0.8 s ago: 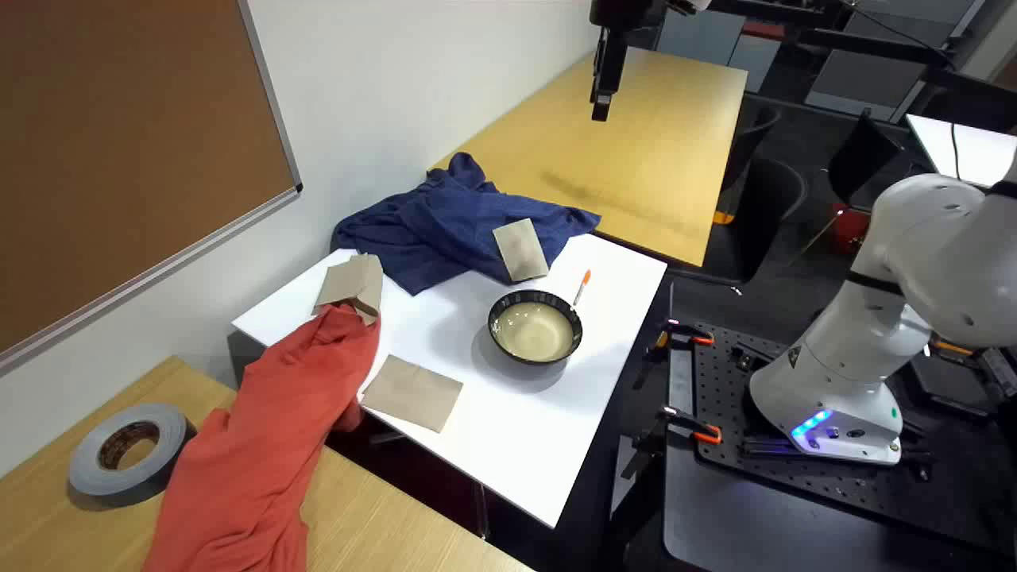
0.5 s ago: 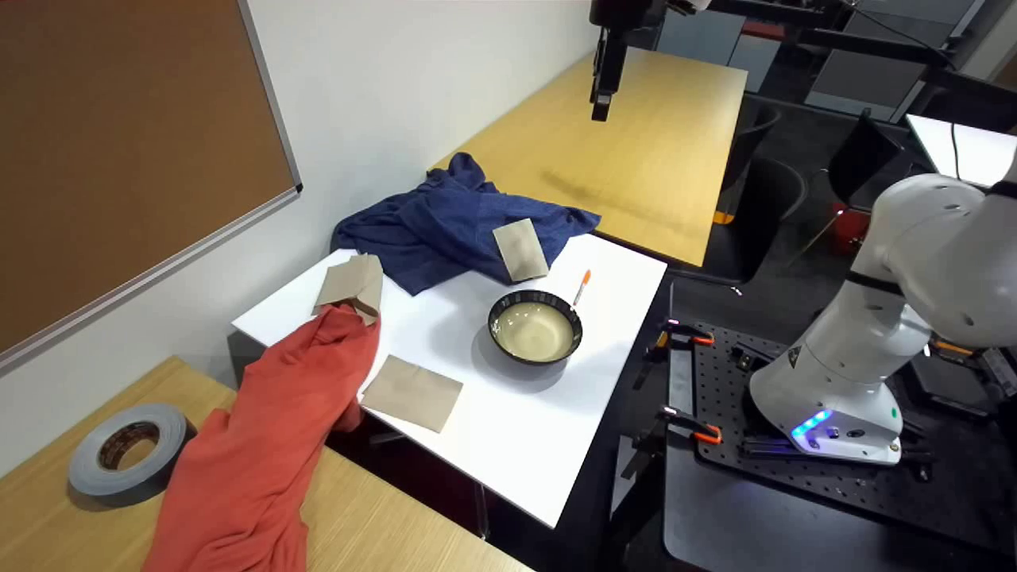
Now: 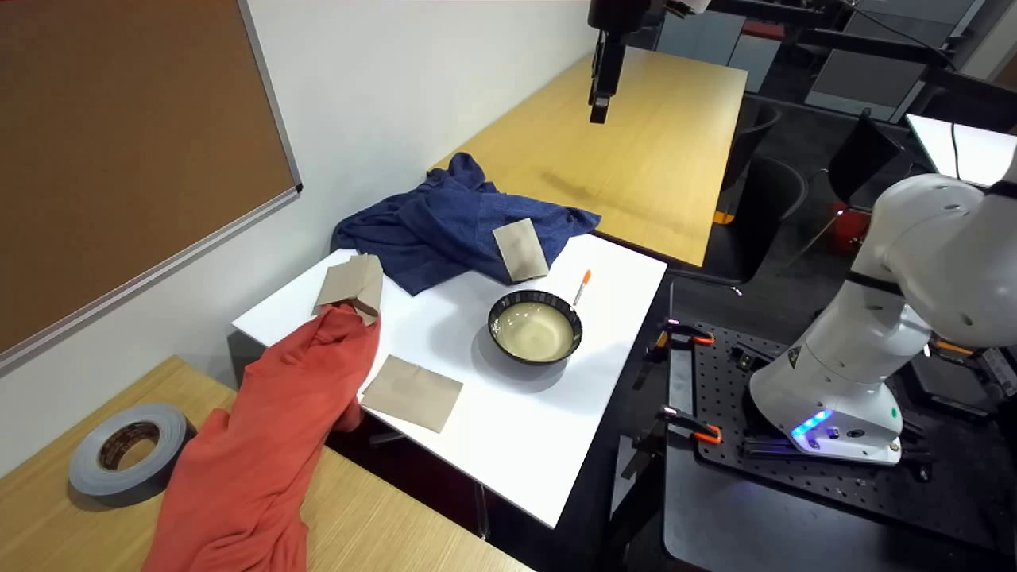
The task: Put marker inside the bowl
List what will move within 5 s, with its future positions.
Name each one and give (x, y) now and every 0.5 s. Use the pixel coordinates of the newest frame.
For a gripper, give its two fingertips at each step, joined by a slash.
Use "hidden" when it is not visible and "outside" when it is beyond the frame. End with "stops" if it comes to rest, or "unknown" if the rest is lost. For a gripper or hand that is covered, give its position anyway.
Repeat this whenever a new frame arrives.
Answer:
orange-capped marker: (580, 289) (580, 289) (580, 289) (580, 289) (580, 289) (580, 289) (580, 289) (580, 289) (580, 289) (580, 289) (573, 259)
gripper: (592, 105)/(595, 121) (591, 134)/(589, 151) (597, 163)/(579, 178) (601, 199)/(571, 209) (600, 230)/(565, 232) (608, 254)/(572, 247) (610, 270)/(576, 262) (607, 278)/(573, 270) (602, 287)/(576, 281) (590, 285)/(583, 283) (578, 260)/(573, 258)

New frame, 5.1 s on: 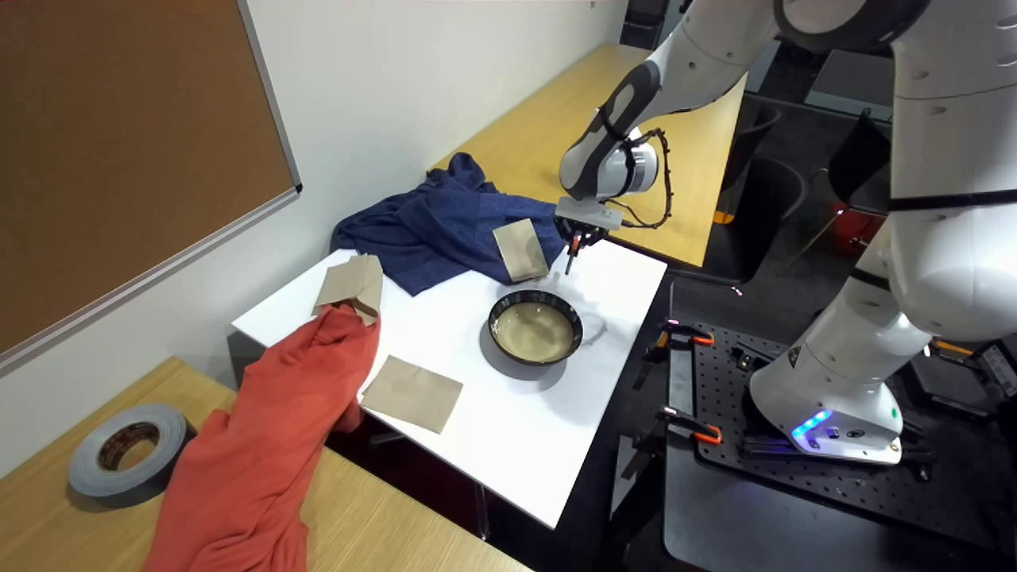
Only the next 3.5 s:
orange-capped marker: (572, 254) (569, 237) (563, 249) (566, 275) (567, 296) (551, 305) (541, 312) (535, 329)
gripper: (577, 254)/(572, 252) (573, 230)/(567, 229) (561, 243)/(556, 244) (563, 270)/(559, 273) (563, 291)/(560, 294) (546, 301)/(543, 305) (538, 307)/(535, 311) (535, 293)/(522, 311)

